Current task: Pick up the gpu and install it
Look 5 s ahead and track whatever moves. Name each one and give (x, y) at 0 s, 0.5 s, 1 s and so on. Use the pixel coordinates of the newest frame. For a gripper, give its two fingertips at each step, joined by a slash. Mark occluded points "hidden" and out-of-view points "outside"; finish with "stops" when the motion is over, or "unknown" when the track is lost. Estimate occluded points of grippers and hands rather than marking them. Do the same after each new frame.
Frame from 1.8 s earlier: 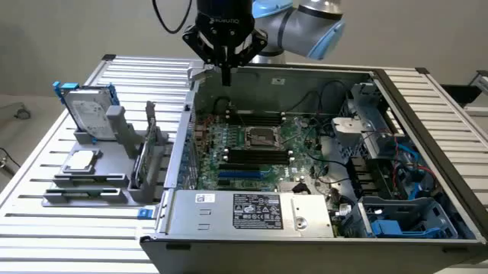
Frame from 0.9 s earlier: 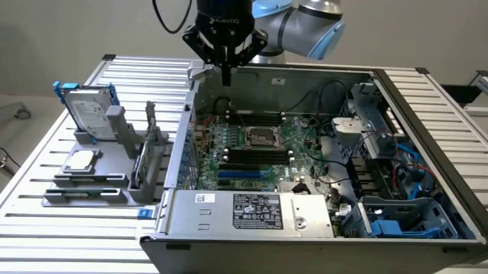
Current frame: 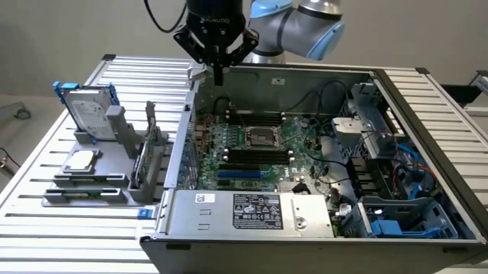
gripper: (219, 82)/(218, 82) (207, 82)/(206, 82) (193, 81)/(193, 81) (180, 81)/(179, 81) (166, 80)/(166, 80) (153, 81)/(153, 81) (146, 83)/(145, 82) (144, 85)/(144, 85) (142, 87)/(141, 87) (138, 88)/(137, 88) (134, 90)/(133, 90)

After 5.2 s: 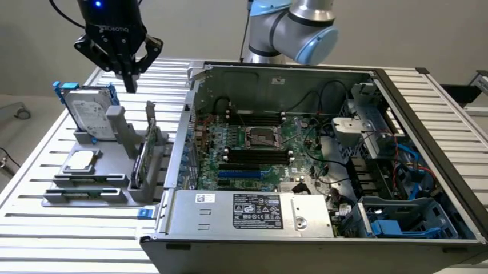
gripper: (132, 91)/(132, 90) (131, 93)/(131, 93) (131, 94)/(131, 94) (131, 94)/(131, 94) (131, 94)/(131, 94) (132, 94)/(130, 94) (137, 94)/(125, 94) (138, 94)/(123, 94) (141, 96)/(121, 96) (142, 101)/(122, 101) (142, 107)/(122, 106)

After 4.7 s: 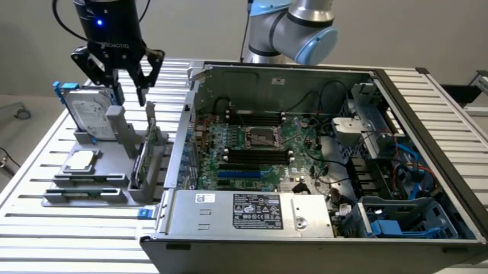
gripper: (142, 103)/(122, 103) (142, 109)/(122, 108) (142, 114)/(122, 113) (142, 120)/(122, 119) (142, 127)/(122, 126) (142, 133)/(123, 132) (143, 137)/(124, 137) (144, 140)/(125, 139) (145, 141)/(127, 140) (147, 141)/(129, 140) (148, 143)/(130, 142)

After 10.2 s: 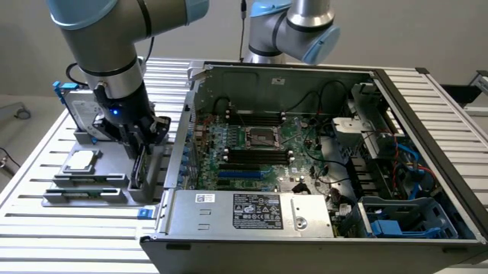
graphics card: (143, 152) (143, 152) (143, 153) (143, 153) (143, 153) (141, 151) (140, 148) (137, 142) (135, 136) (133, 130) (130, 123)
gripper: (149, 151)/(137, 151) (149, 151)/(137, 151) (147, 151)/(139, 151) (147, 151)/(139, 151) (147, 151)/(139, 151) (147, 149)/(139, 149) (145, 145)/(137, 144) (143, 138)/(135, 138) (141, 131)/(132, 131) (138, 123)/(129, 123) (135, 115)/(126, 114)

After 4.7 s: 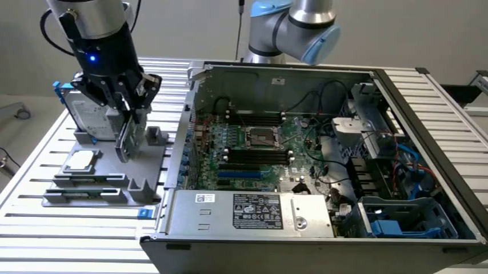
graphics card: (132, 127) (129, 120) (128, 113) (137, 108) (145, 102) (154, 98) (168, 97) (181, 96) (194, 95) (209, 96) (225, 99)
gripper: (137, 120)/(128, 119) (134, 111)/(124, 111) (132, 103)/(122, 103) (136, 95)/(125, 95) (147, 88)/(137, 88) (160, 83)/(149, 83) (173, 81)/(163, 80) (187, 81)/(177, 81) (202, 83)/(191, 82) (216, 84)/(206, 83) (230, 87)/(220, 86)

